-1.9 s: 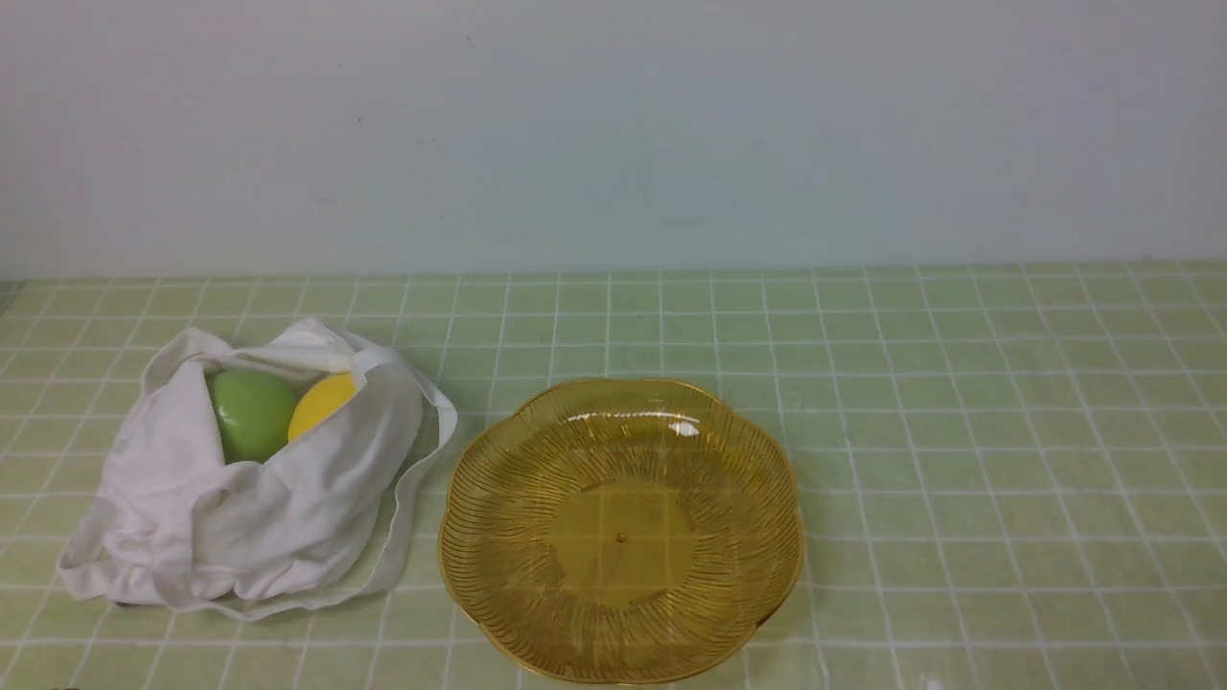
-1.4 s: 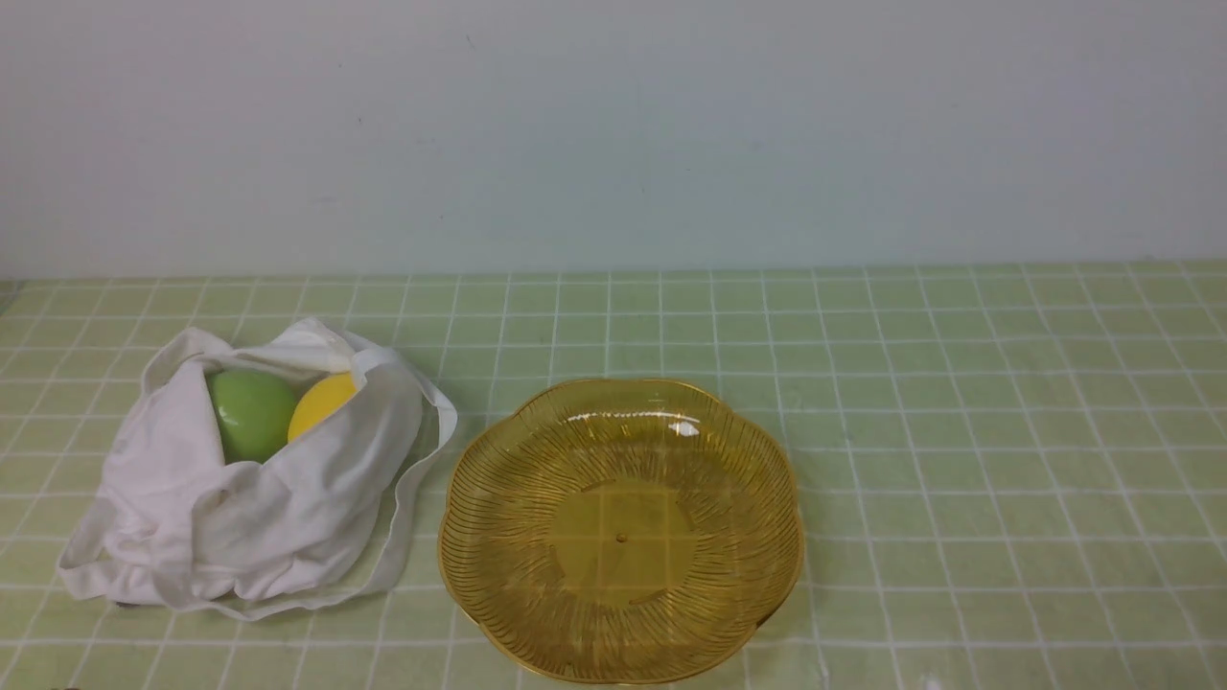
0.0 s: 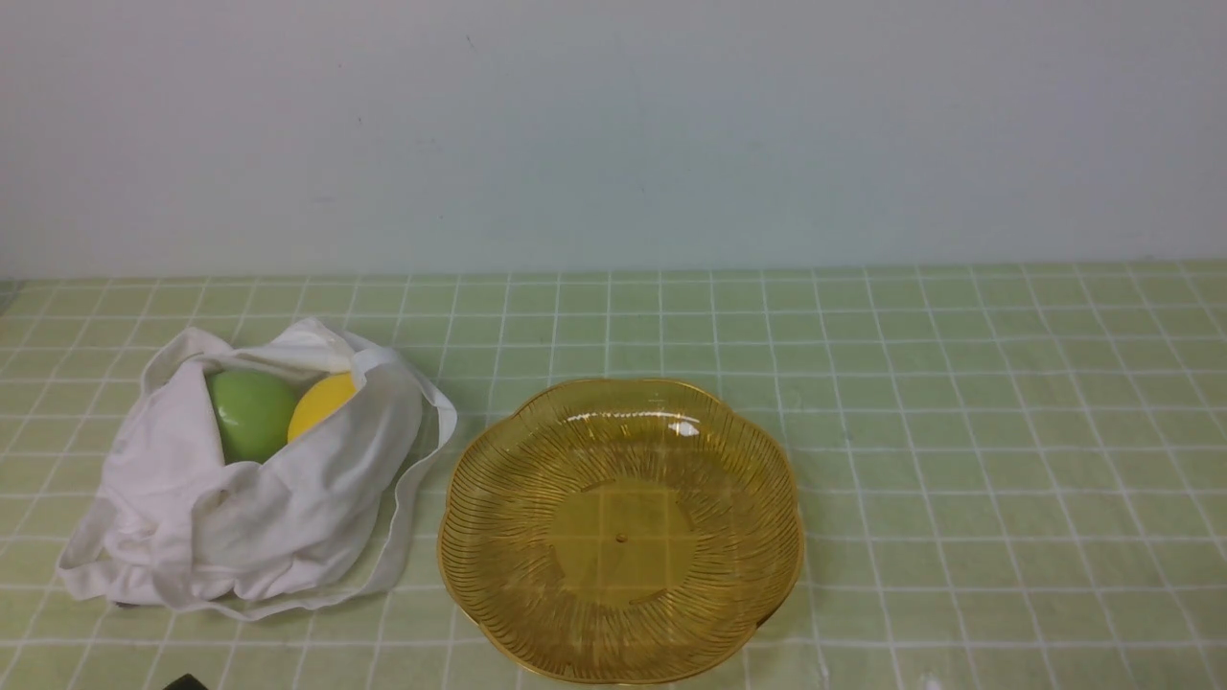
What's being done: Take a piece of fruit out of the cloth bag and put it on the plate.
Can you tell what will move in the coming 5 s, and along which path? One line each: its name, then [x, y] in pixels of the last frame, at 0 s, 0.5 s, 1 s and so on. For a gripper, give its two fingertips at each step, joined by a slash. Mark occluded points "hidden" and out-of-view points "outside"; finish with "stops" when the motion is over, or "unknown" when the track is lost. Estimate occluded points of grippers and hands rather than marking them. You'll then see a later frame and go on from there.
yellow lemon: [328, 416] [328, 416] [328, 416] [328, 416] [341, 421] [357, 427] [329, 396] [302, 365] [224, 336] [69, 341] [165, 373]
white cloth bag: [259, 473] [259, 473] [259, 473] [259, 473] [269, 473] [282, 473] [283, 458] [283, 442] [251, 431] [169, 439] [239, 486]
green fruit: [249, 416] [249, 416] [249, 416] [249, 416] [264, 420] [282, 426] hidden hidden hidden hidden hidden
robot's left gripper: outside [150, 617]/[150, 617] [245, 606]/[245, 606] [245, 366]/[270, 366] [254, 396]/[325, 403] [337, 424]/[402, 440] [344, 421]/[407, 438] [312, 354]/[380, 371] [187, 322]/[263, 350] [20, 307]/[104, 350] [30, 309]/[131, 342]

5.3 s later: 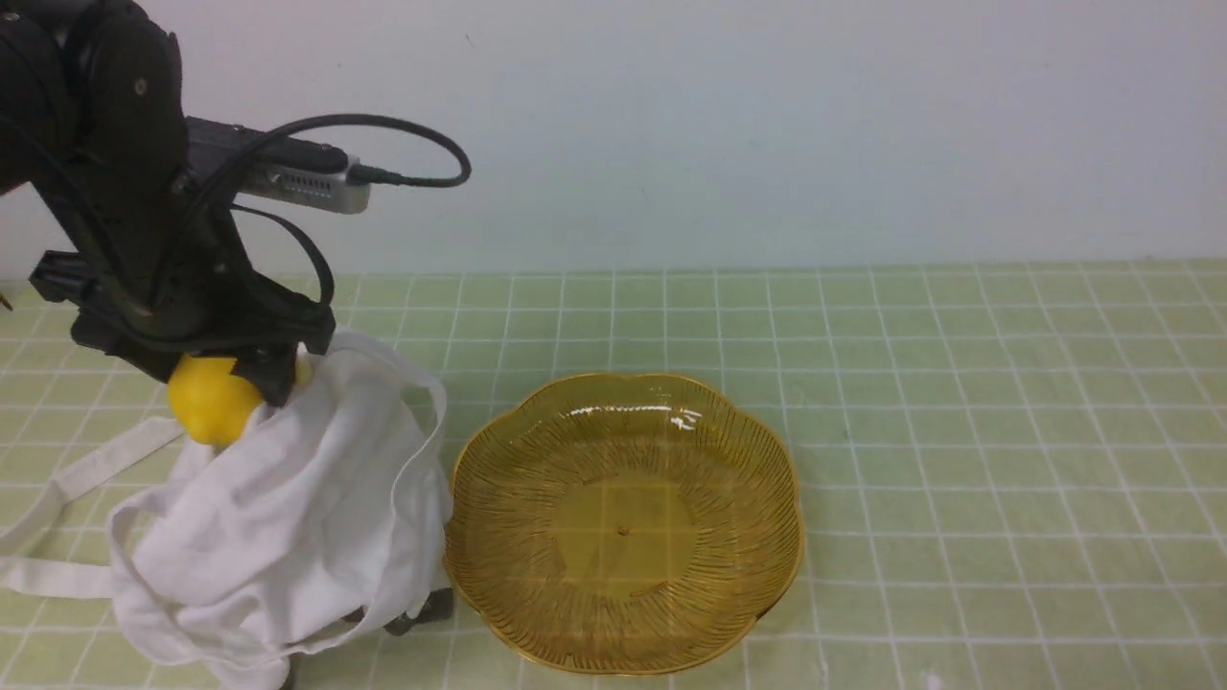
yellow lemon: [222, 393] [258, 419] [250, 374] [289, 435] [313, 462] [322, 457] [328, 454] [334, 448] [302, 344] [233, 250] [230, 341]
white cloth bag: [282, 514] [303, 515] [295, 494] [323, 509] [342, 510] [347, 507] [353, 504] [356, 499] [341, 461] [321, 408] [323, 432]
amber translucent plate: [621, 523] [621, 523] [621, 523] [630, 526] [645, 531] [650, 531] stops
robot's left gripper: [186, 371]/[274, 389] [226, 413]/[305, 433] [211, 333]/[295, 350] [264, 466]/[343, 472] [286, 459]/[362, 463] [296, 460]/[372, 465] [287, 458]/[383, 464] [311, 450]/[383, 454] [293, 371]/[368, 375] [175, 193]/[268, 212] [204, 368]/[283, 391]

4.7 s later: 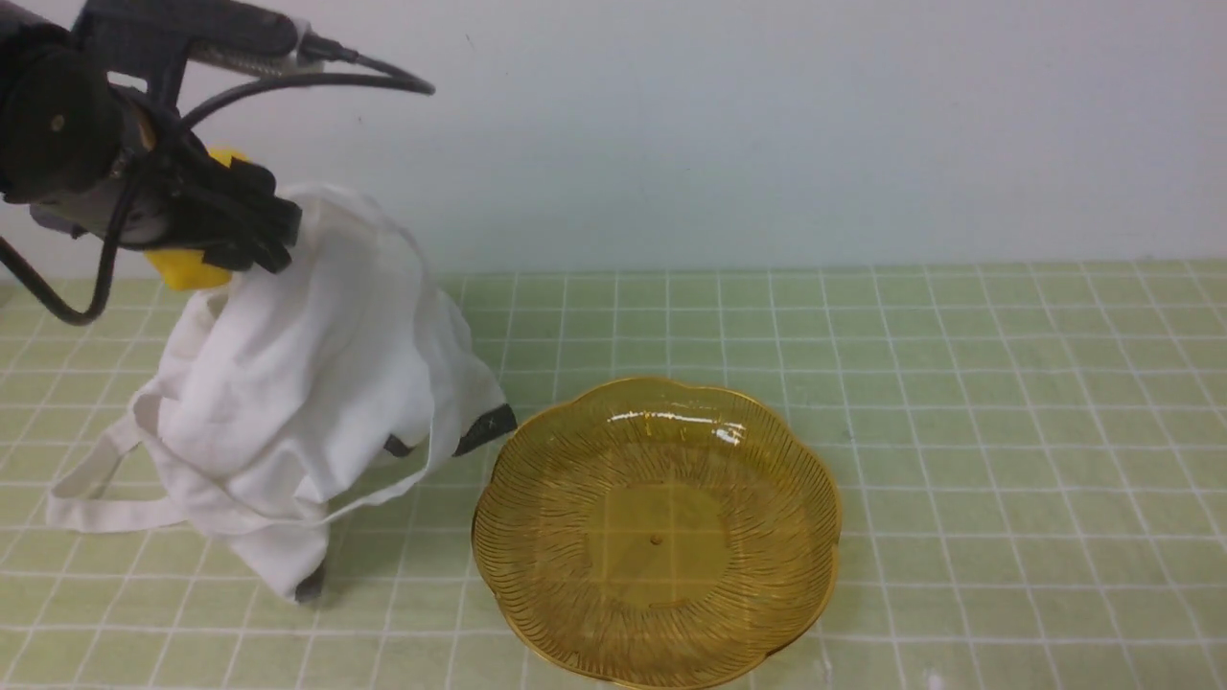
yellow lemon: [197, 220] [251, 422] [261, 408] [267, 404] [267, 412] [268, 408] [200, 285] [436, 368] [627, 450] [690, 504] [737, 554]
white cloth bag: [313, 385] [330, 464] stops
robot's left gripper: [157, 215]/[250, 237] [220, 408]/[294, 431] [226, 399]/[306, 417] [197, 346]/[303, 365] [236, 394]/[310, 405] [243, 395]/[309, 405] [167, 271]/[245, 283] [382, 313]/[452, 312] [612, 441]/[674, 448] [624, 428]/[708, 438] [521, 214]/[546, 226]

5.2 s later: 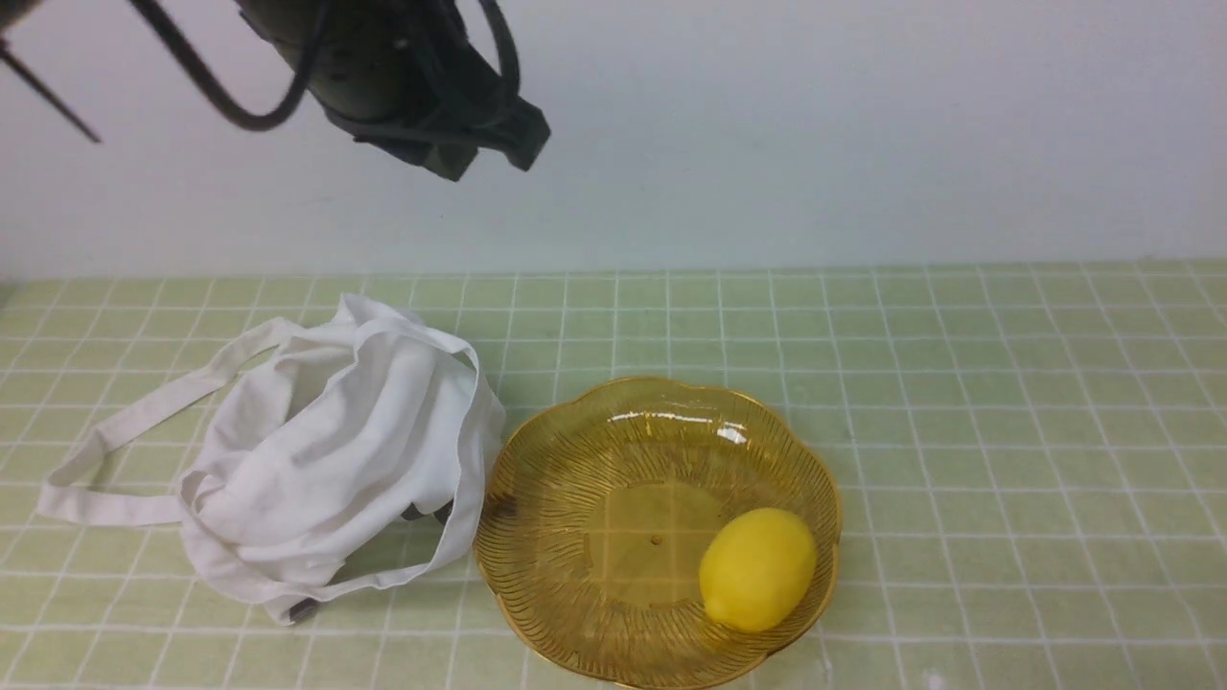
robot's left gripper: [461, 163]/[464, 164] [260, 415]/[260, 415] [260, 541]/[260, 541] [259, 556]/[259, 556] [157, 648]/[157, 648] outside stops

